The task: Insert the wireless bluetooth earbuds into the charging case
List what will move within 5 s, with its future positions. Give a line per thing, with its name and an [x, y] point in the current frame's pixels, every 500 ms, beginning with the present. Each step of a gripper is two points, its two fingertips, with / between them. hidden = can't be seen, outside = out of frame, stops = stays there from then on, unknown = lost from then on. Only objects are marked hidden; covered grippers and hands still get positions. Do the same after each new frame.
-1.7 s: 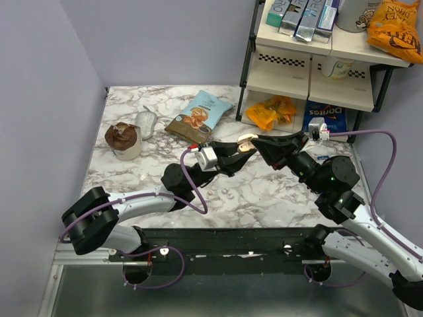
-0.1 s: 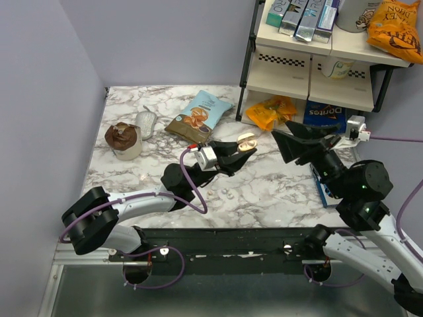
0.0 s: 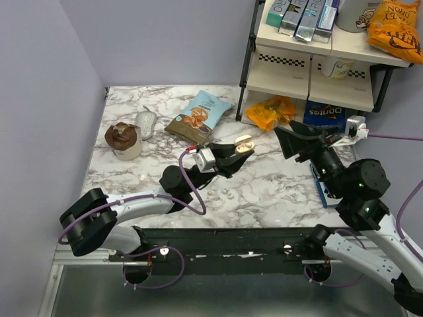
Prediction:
beige charging case: [244, 144] [200, 158] [178, 167] [178, 167] [178, 167] [178, 167] [178, 167] [179, 167] stops
robot's left gripper: [250, 143]/[254, 149] [187, 159]/[191, 165] [188, 166]/[192, 171] [186, 166]/[191, 171] [186, 166]/[190, 171] [186, 166]/[190, 171] [186, 166]/[190, 171] [186, 166]/[190, 171] [188, 165]/[192, 170] stops
robot's right gripper: [276, 126]/[289, 120] [236, 168]/[248, 163] [212, 188]/[222, 184] [204, 191]/[215, 191] [204, 194]/[214, 194] [204, 193]/[212, 193] [207, 193]/[210, 193] [210, 191]/[212, 191] [217, 179]/[217, 179] [214, 183]/[222, 181] [211, 185]/[220, 181]

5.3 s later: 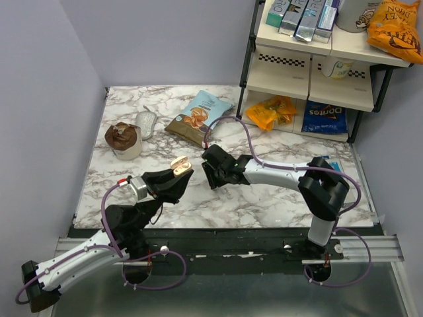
beige charging case: [181, 166] [180, 166] [181, 166] [181, 167] [180, 167] [180, 167] [180, 167] [184, 166] [206, 154] [227, 140] [236, 135]
beige earbud: hidden hidden hidden hidden hidden hidden hidden hidden [253, 134] [251, 130] [247, 127]
robot's left gripper: [189, 165]/[193, 169] [188, 165]/[192, 170] [189, 165]/[193, 170] [188, 165]/[193, 170] [188, 166]/[193, 171] [188, 166]/[193, 171] [188, 166]/[193, 171] [191, 165]/[195, 170] [213, 152]/[218, 158] [236, 136]/[239, 143] [243, 136]/[246, 143]
robot's right gripper: [211, 183]/[219, 180] [216, 183]/[216, 183] [216, 189]/[223, 187] [208, 181]/[217, 180] [211, 188]/[218, 187] [211, 189]/[217, 188] [213, 188]/[215, 188] [228, 159]/[230, 158] [254, 135]/[256, 134] [254, 131]/[256, 129] [245, 130]/[247, 128]

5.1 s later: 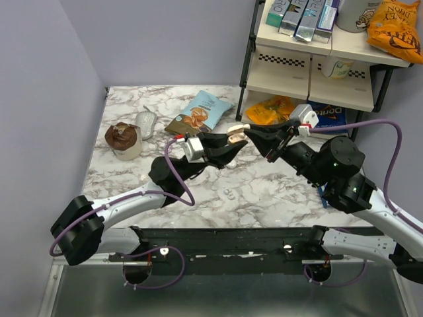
beige charging case: [237, 134] [239, 125] [240, 118] [241, 116] stops
beige earbud: [247, 127] [241, 122] [238, 116] [240, 111] [241, 110] [240, 111] [238, 112] [238, 112] [238, 112] [240, 115] [239, 119]
robot's left gripper: [243, 133]/[247, 139] [247, 126]/[250, 132] [249, 120]/[252, 126] [251, 116]/[254, 123] [252, 116]/[255, 123] [251, 116]/[254, 122] [252, 114]/[255, 120] [252, 114]/[255, 120] [252, 114]/[255, 120] [251, 113]/[254, 119] [249, 117]/[252, 123]
robot's right gripper: [246, 128]/[248, 126] [239, 123]/[242, 121] [241, 116]/[243, 114] [242, 109]/[245, 107] [241, 110]/[243, 107] [240, 110]/[243, 107] [240, 110]/[243, 108] [238, 110]/[241, 108] [238, 110]/[241, 108] [233, 115]/[248, 102] [257, 101]/[270, 91]

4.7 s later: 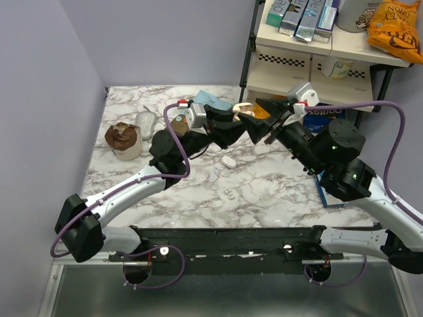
beige charging case: [243, 112] [241, 117] [239, 119] [237, 120] [237, 120] [237, 121] [237, 121] [238, 122] [237, 121] [235, 122] [232, 134]
beige earbud: [240, 116] [238, 121] hidden hidden hidden hidden hidden hidden hidden [231, 126] [229, 138]
robot's left gripper: [250, 113]/[253, 119] [248, 119]/[251, 125] [247, 120]/[250, 127] [246, 121]/[249, 128] [245, 122]/[248, 128] [244, 122]/[248, 128] [244, 122]/[248, 128] [245, 123]/[248, 129] [244, 122]/[247, 128] [242, 121]/[246, 128] [239, 136]/[242, 142]
robot's right gripper: [240, 112]/[257, 98] [251, 103]/[260, 96] [235, 115]/[243, 108] [234, 114]/[242, 107] [234, 115]/[248, 103] [226, 119]/[243, 105] [228, 119]/[245, 106] [231, 122]/[249, 109] [236, 123]/[253, 110] [240, 121]/[258, 108] [254, 104]/[260, 101]

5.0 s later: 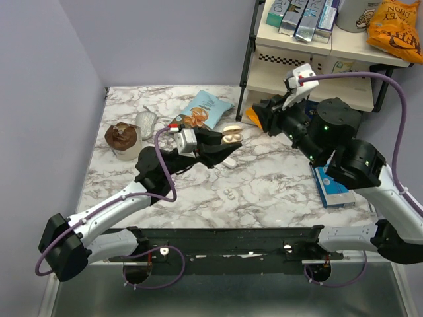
beige charging case: [232, 135] [233, 138] [234, 139] [233, 135] hidden hidden hidden [203, 160] hidden hidden hidden
robot's left gripper: [239, 136]/[242, 143] [240, 142]/[242, 150] [242, 136]/[244, 143] [239, 132]/[242, 139] [208, 160]/[211, 161] [203, 161]/[207, 160] [199, 161]/[207, 158] [179, 153]/[191, 150] [198, 153]/[217, 150] [214, 160]/[233, 165] [220, 158]/[239, 165]
robot's right gripper: [254, 104]/[260, 101] [236, 118]/[242, 113] [236, 124]/[242, 119] [254, 120]/[274, 111] [250, 149]/[268, 144] [250, 153]/[268, 148] [249, 153]/[267, 148] [249, 155]/[267, 150] [256, 150]/[275, 145] [262, 150]/[281, 146] [260, 152]/[279, 148]

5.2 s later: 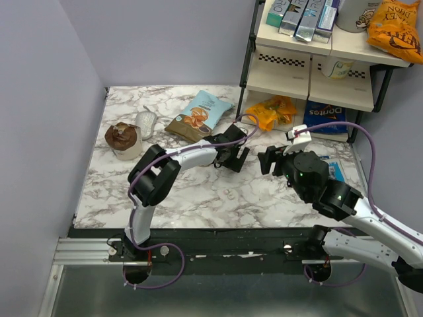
robot's left gripper: [220, 160]/[238, 168] [220, 160]/[236, 168] [223, 160]/[236, 168] [222, 144]/[237, 151] [216, 155]/[227, 169] [213, 150]/[225, 167] [214, 149]/[226, 166] [214, 150]/[225, 167] [212, 150]/[224, 167] stops
robot's right gripper: [259, 152]/[278, 148] [259, 152]/[278, 148] [259, 153]/[278, 149] [265, 147]/[284, 144] [235, 145]/[254, 134] [219, 160]/[235, 145] [213, 161]/[229, 147] [217, 156]/[234, 143] [226, 149]/[245, 137] [219, 149]/[234, 137] [217, 150]/[225, 144]

